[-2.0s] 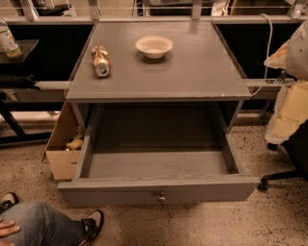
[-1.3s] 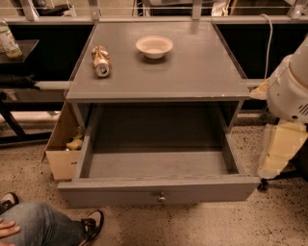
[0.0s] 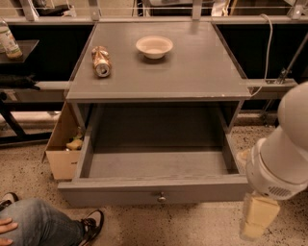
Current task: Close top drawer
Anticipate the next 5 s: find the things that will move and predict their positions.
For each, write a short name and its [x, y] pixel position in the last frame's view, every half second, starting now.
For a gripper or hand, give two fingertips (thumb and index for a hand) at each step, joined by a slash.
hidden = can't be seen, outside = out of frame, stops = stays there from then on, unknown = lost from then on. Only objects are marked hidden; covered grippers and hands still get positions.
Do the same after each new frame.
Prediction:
gray wooden drawer: [159, 149] [159, 149] [159, 149] [159, 149] [159, 149] [159, 149] [159, 149] [159, 148] [159, 148] [159, 146] [159, 140]
robot gripper with yellow fingers: [237, 157]/[247, 237] [240, 181]/[250, 244] [239, 198]/[247, 241] [236, 211]/[241, 234] [232, 224]/[235, 227] [219, 219]/[222, 222] [208, 209]/[212, 212] [202, 200]/[205, 203] [202, 199]/[205, 202] [201, 190]/[209, 214] [201, 179]/[213, 225]
human hand: [13, 242]/[18, 225] [3, 228]/[7, 214] outside outside outside outside outside outside outside outside outside

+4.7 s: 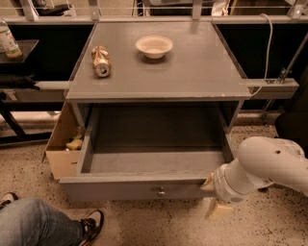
gray wooden drawer: [159, 145] [158, 138] [158, 135] [158, 135] [158, 135] [158, 131] [158, 127] [158, 127] [158, 127] [158, 125] [158, 120]
robot gripper with yellow fingers: [201, 187]/[210, 218] [201, 175]/[215, 228] [200, 177]/[212, 225] [196, 175]/[204, 199] [194, 176]/[197, 179] [194, 170]/[198, 173] [196, 168]/[200, 171] [196, 166]/[200, 173] [197, 163]/[201, 180] [197, 158]/[201, 185] [196, 150]/[200, 184]

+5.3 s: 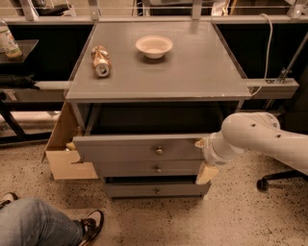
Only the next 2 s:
gray wooden drawer: [157, 117] [157, 117] [157, 116] [157, 113] [157, 111]
robot gripper with yellow fingers: [195, 144]/[200, 183] [194, 148]/[196, 162] [195, 145]/[197, 160] [196, 138]/[199, 169] [197, 132]/[201, 177]

